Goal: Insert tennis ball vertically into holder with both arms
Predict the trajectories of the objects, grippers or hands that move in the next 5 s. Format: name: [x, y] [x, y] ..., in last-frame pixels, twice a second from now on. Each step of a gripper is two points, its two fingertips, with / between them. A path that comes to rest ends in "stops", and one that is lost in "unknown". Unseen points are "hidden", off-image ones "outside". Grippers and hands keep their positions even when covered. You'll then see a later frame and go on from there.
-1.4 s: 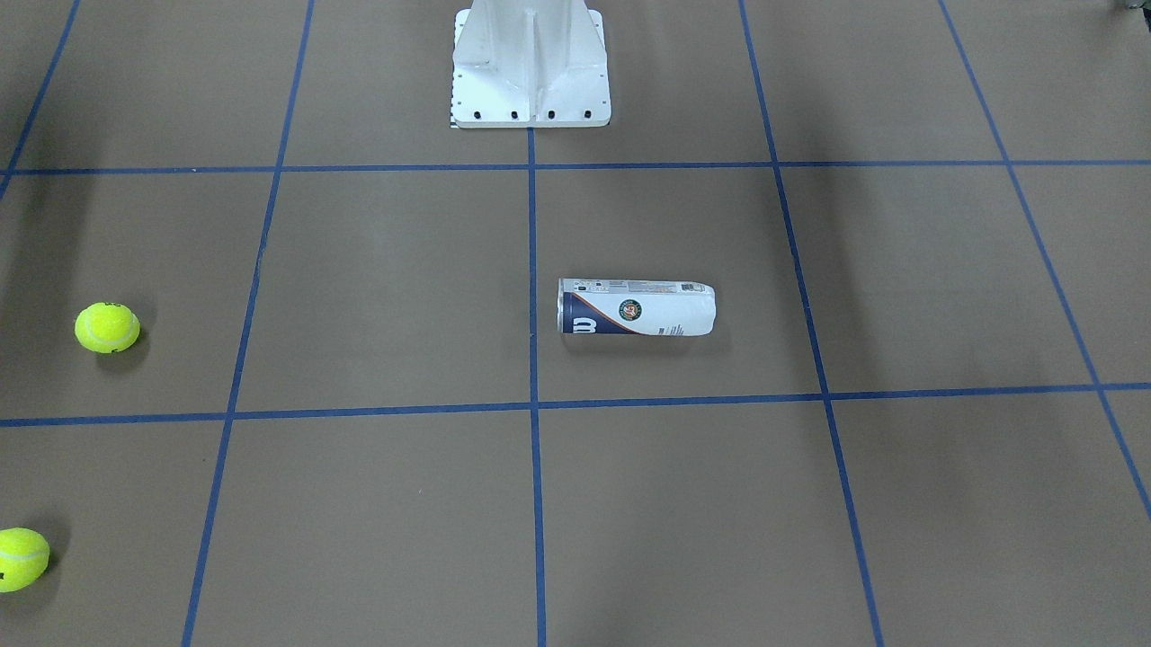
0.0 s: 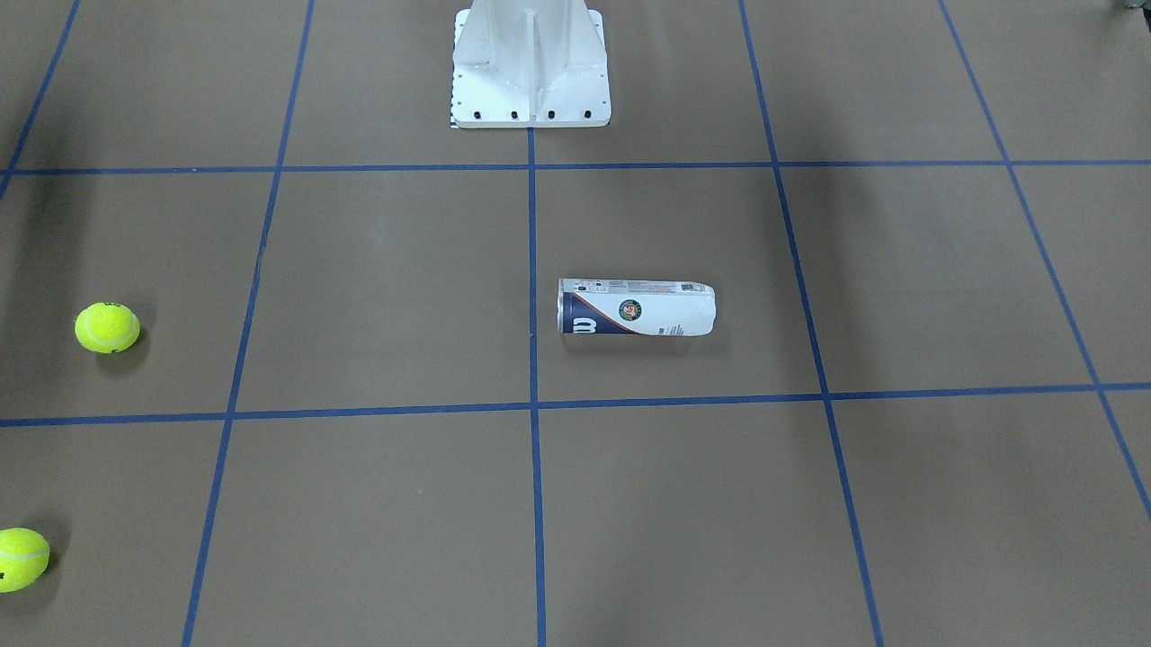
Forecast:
robot's left gripper: outside outside [1122, 334]/[1040, 295] [901, 348]/[838, 287] [709, 302]/[675, 239] [636, 283]/[620, 220] [576, 300]/[568, 243] [570, 325]/[564, 270] [572, 333]/[567, 280] [567, 340]/[563, 290] [568, 346]/[564, 296]

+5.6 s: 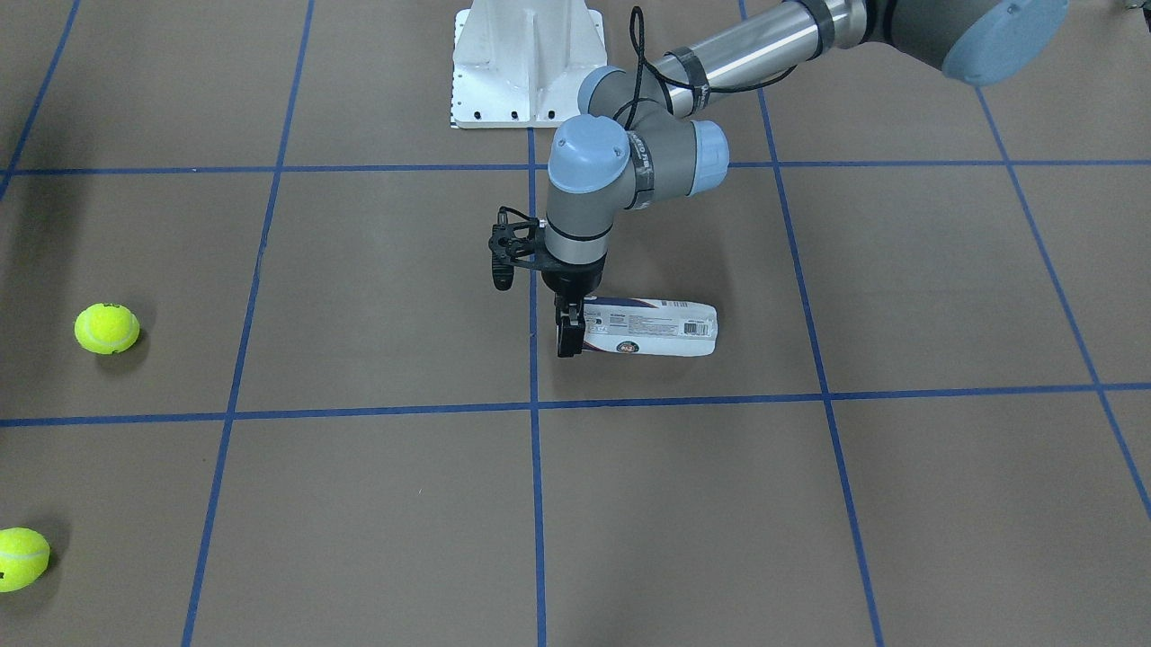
white tennis ball can: [640, 325] [611, 324] [581, 322] [529, 302] [444, 257] [488, 293] [532, 329] stops
robot's left gripper: [564, 357]/[561, 310] [560, 356]/[558, 315] [513, 347]/[512, 305] [445, 326]/[433, 279] [390, 270]/[357, 209] [453, 298]/[407, 229] [541, 340]/[493, 275] [552, 344]/[510, 288] [537, 331]/[496, 279] stops

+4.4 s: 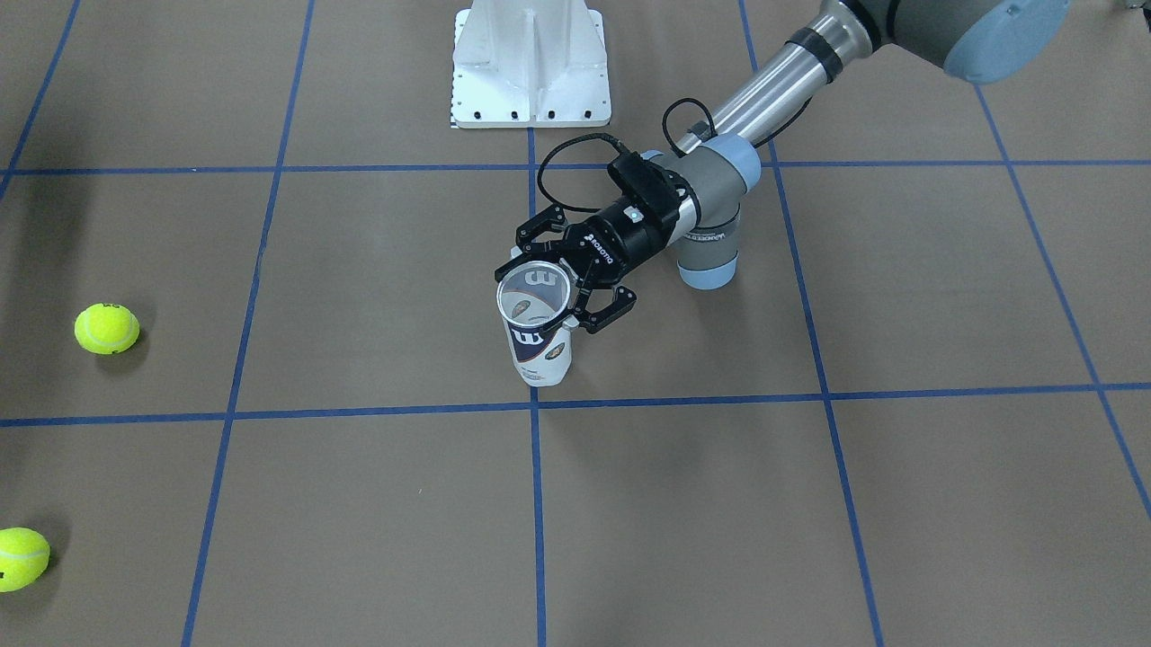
yellow tennis ball: [106, 327] [106, 327] [106, 327] [106, 327] [106, 327] [107, 327] [113, 330] [120, 332] [206, 334] [287, 306] [350, 264]
robot's right gripper: outside outside [84, 309]/[9, 308] [109, 326]/[35, 325] [132, 333]/[62, 333] [136, 329]/[66, 328] [141, 327]/[71, 326] [144, 333]/[94, 333] [225, 338]/[177, 341] [321, 300]/[279, 307] [371, 260]/[330, 272]

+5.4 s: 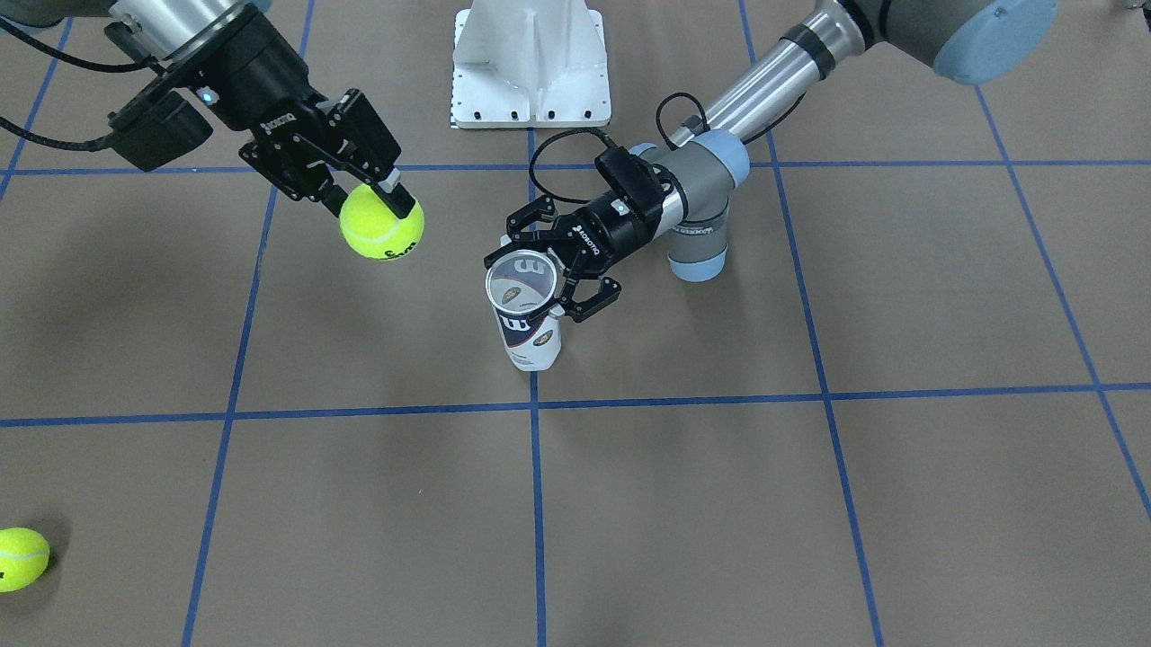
yellow tennis ball: [381, 221] [415, 210] [450, 199] [481, 212] [494, 219] [499, 230] [504, 237] [507, 235] [509, 234] [526, 293] [538, 336]
robot's right gripper: [407, 212]/[363, 224] [432, 192]/[385, 202] [479, 196]/[428, 199] [512, 213]/[459, 210] [526, 220]/[472, 216] [527, 235]/[474, 228] [530, 242]/[478, 235] [535, 239]/[483, 233] [536, 238]/[485, 232] [545, 236]/[475, 228] [547, 235]/[472, 228]

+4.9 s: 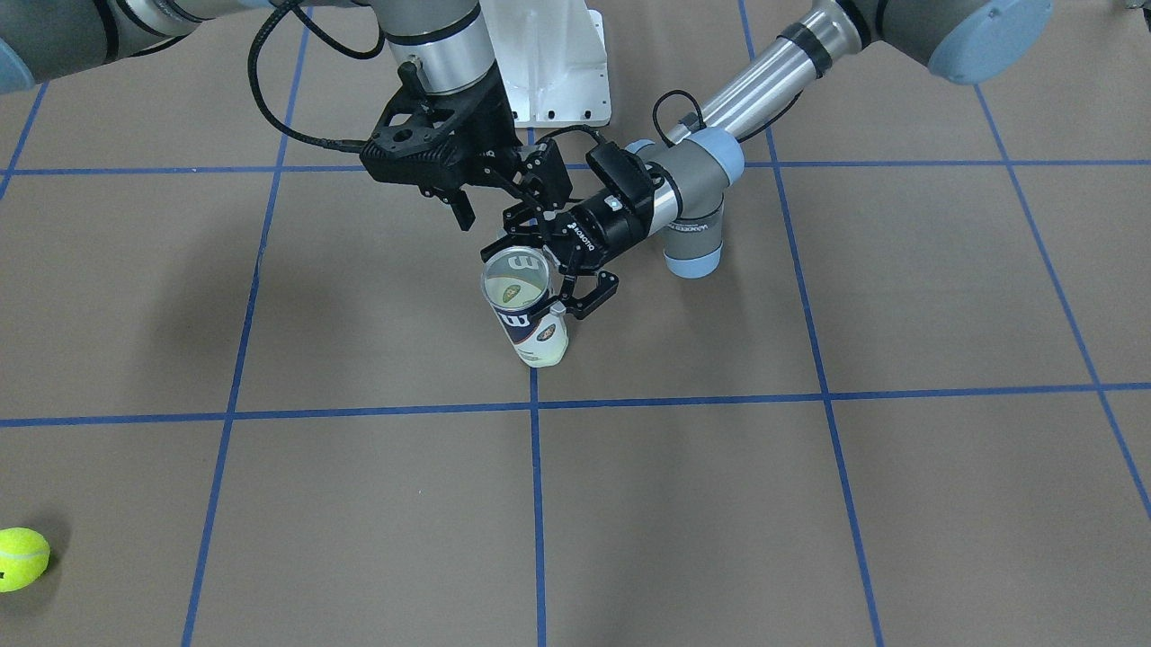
white tennis ball can: [525, 306] [529, 307] [533, 309] [536, 311] [540, 311] stops
robot's left gripper: [526, 316]/[482, 260] [528, 320]/[484, 263] [538, 328]/[493, 272] [540, 332]/[494, 277] [540, 332]/[496, 277] [542, 333]/[499, 278] [565, 337]/[522, 282] stops
robot's right gripper: [547, 235]/[473, 228] [545, 235]/[469, 229] [530, 241]/[453, 238] [480, 252]/[401, 251] [425, 271]/[343, 272] [326, 308]/[238, 312] [250, 330]/[158, 337] [143, 406]/[52, 418] [75, 481]/outside [23, 540]/outside [16, 575]/outside

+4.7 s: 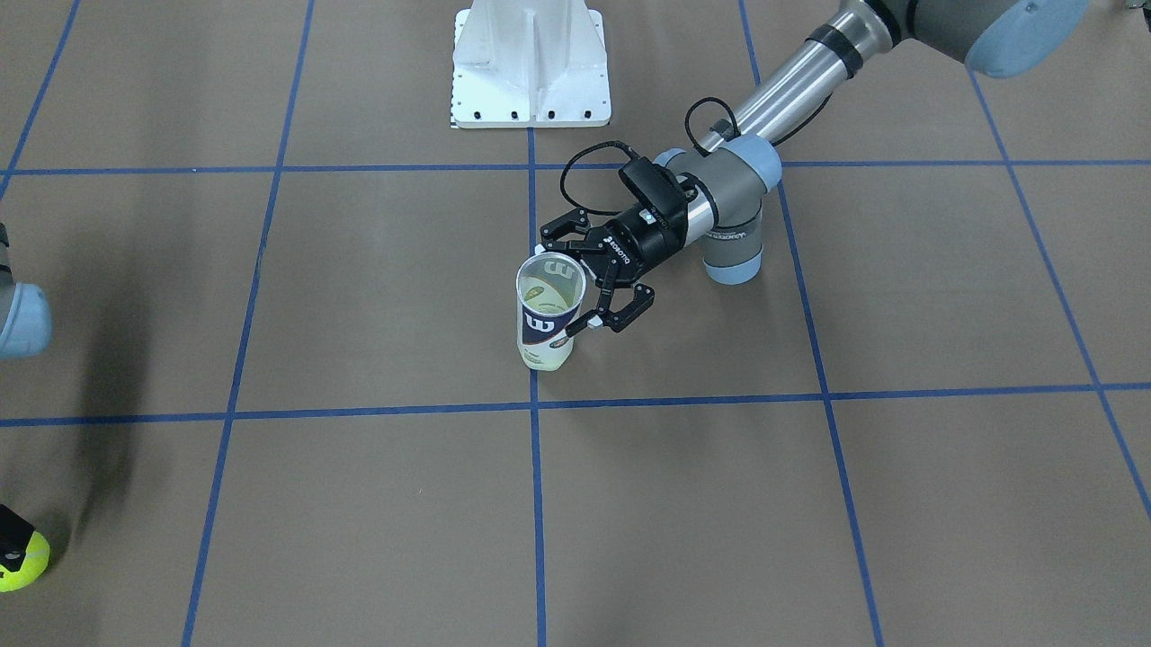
yellow tennis ball: [16, 559] [12, 560] [9, 560] [10, 559] [42, 544] [85, 520] [185, 438] [286, 357] [383, 305] [479, 257] [526, 254]
robot's right gripper: [14, 562]/outside [20, 574]/outside [40, 564]/outside [36, 561]/outside [57, 561]/outside [110, 528]/[48, 534] [185, 456]/[126, 456] [311, 362]/[255, 360] [465, 288]/[408, 285] [540, 249]/[482, 245] [556, 245]/[493, 241]

